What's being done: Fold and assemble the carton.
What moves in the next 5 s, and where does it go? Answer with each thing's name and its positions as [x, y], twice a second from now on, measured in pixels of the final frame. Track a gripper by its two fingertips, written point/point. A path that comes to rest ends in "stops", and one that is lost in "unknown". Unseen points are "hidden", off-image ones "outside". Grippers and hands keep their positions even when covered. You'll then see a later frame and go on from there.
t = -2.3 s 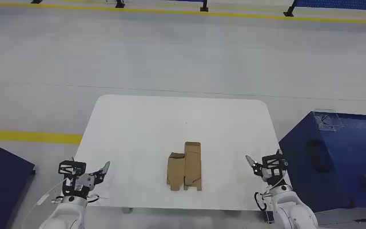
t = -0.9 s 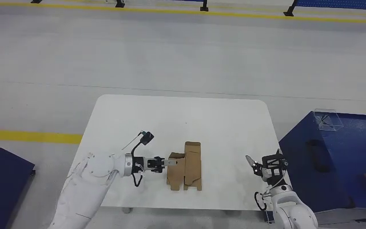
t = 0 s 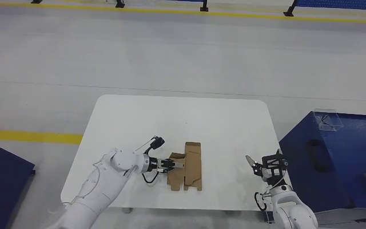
brown cardboard carton: [185, 168] [193, 159] [196, 162] [198, 166] [203, 172] [205, 174] [205, 161] [180, 167] [187, 156] [200, 128] [232, 108]
robot's left gripper: [172, 169]/[184, 165] [184, 153]/[184, 153] [183, 152]/[183, 152] [187, 160]/[187, 160] [191, 164]/[191, 164] [180, 159]/[176, 152] [155, 154]/[145, 139] stops
robot's right gripper: [244, 157]/[278, 151] [244, 157]/[278, 151] [244, 157]/[278, 151] [231, 158]/[237, 165] [222, 166]/[216, 174] [217, 170]/[217, 170] [219, 158]/[219, 158] [198, 168]/[197, 168] [202, 155]/[201, 155] [215, 128]/[215, 129] [218, 120]/[217, 121]

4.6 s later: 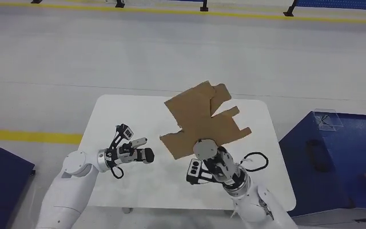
brown cardboard carton: [203, 121] [239, 104] [224, 117] [205, 129] [208, 133] [213, 140] [208, 144] [197, 146] [185, 147] [197, 141] [215, 132]
robot's right gripper: [200, 137]/[200, 138] [231, 111]/[231, 112] [243, 116]/[242, 117] [218, 131]/[217, 132] [254, 111]/[254, 111] [254, 135]/[255, 135] [228, 148]/[228, 148] [251, 120]/[252, 120] [200, 144]/[200, 144] [193, 149]/[193, 149] [211, 151]/[210, 152]

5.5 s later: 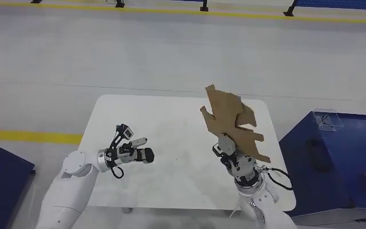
brown cardboard carton: [233, 123] [189, 163] [180, 170] [180, 167] [181, 166] [181, 167] [183, 165] [186, 158] [191, 149] [198, 136] [201, 127]
robot's left gripper: [155, 154]/[145, 139] [149, 155]/[133, 131] [165, 174]/[160, 156] [170, 165]/[170, 165] [172, 169]/[172, 169] [170, 168]/[170, 168] [168, 170]/[163, 161] [177, 176]/[169, 193] [178, 167]/[170, 181] [158, 148]/[150, 160] [148, 128]/[154, 163]
robot's right gripper: [227, 132]/[226, 132] [202, 164]/[202, 164] [192, 169]/[192, 169] [198, 156]/[196, 159] [220, 132]/[201, 154] [203, 143]/[202, 144] [202, 143]/[202, 143] [194, 140]/[194, 141] [200, 131]/[199, 132] [212, 121]/[211, 121] [221, 105]/[221, 105]

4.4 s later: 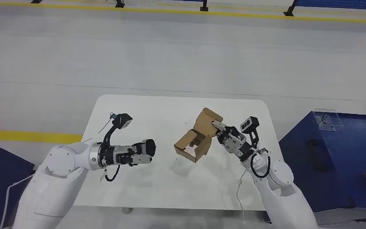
brown cardboard carton: [197, 138] [201, 127] [199, 128] [197, 133] [193, 140] [190, 144] [186, 145] [181, 144] [171, 138] [175, 140] [182, 139]
robot's left gripper: [158, 147]/[150, 160] [149, 129]/[150, 161] [137, 114]/[151, 149] [139, 118]/[171, 151] [152, 120]/[181, 151] [167, 128]/[181, 144] [172, 134]/[177, 140] [172, 136]/[173, 136] [163, 127]/[163, 128] [167, 127]/[167, 127] [175, 137]/[175, 136]
robot's right gripper: [212, 121]/[211, 121] [222, 106]/[222, 106] [217, 108]/[216, 108] [209, 113]/[209, 114] [202, 121]/[202, 121] [198, 125]/[197, 125] [196, 127]/[196, 127] [213, 116]/[188, 140] [268, 100]/[225, 126] [268, 101]/[224, 128] [282, 94]/[239, 123]

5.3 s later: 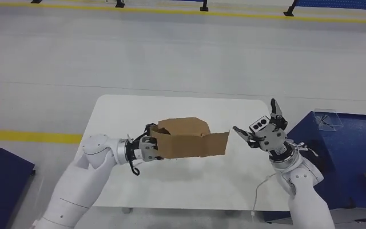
brown cardboard carton: [186, 139] [189, 153] [190, 153] [192, 157] [197, 162] [205, 146] [210, 134] [210, 134] [217, 128] [225, 125] [213, 141]
robot's left gripper: [182, 146]/[182, 145] [184, 157]/[184, 157] [186, 158]/[185, 157] [188, 164]/[188, 163] [190, 167]/[190, 167] [188, 167]/[189, 161] [167, 148]/[161, 118] [167, 148]/[160, 118] [167, 148]/[160, 118] [167, 148]/[160, 118] [167, 145]/[164, 122]
robot's right gripper: [275, 99]/[233, 129] [270, 105]/[226, 137] [249, 119]/[211, 153] [233, 123]/[203, 159] [210, 136]/[201, 154] [208, 140]/[208, 140] [218, 124]/[218, 124] [218, 124]/[218, 124] [220, 122]/[220, 122] [234, 124]/[233, 124] [217, 140]/[217, 140]

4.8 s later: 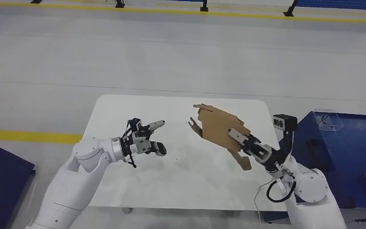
brown cardboard carton: [221, 131] [202, 157] [201, 163] [201, 164] [199, 169] [199, 163] [209, 153] [208, 157] [217, 155] [214, 152] [209, 156]
robot's left gripper: [168, 148]/[163, 120] [157, 131]/[143, 120] [171, 150]/[161, 150] [177, 154]/[173, 155] [181, 158]/[177, 162] [170, 139]/[160, 135] [156, 131]/[152, 126] [166, 146]/[172, 149] [171, 150]/[183, 149] [160, 143]/[165, 140] [172, 154]/[185, 158]
robot's right gripper: [228, 130]/[228, 130] [208, 153]/[208, 153] [205, 158]/[205, 158] [205, 160]/[205, 160] [199, 166]/[199, 166] [208, 151]/[208, 151] [222, 146]/[221, 146] [219, 150]/[218, 150] [228, 146]/[228, 147] [231, 141]/[230, 141] [217, 153]/[217, 153]

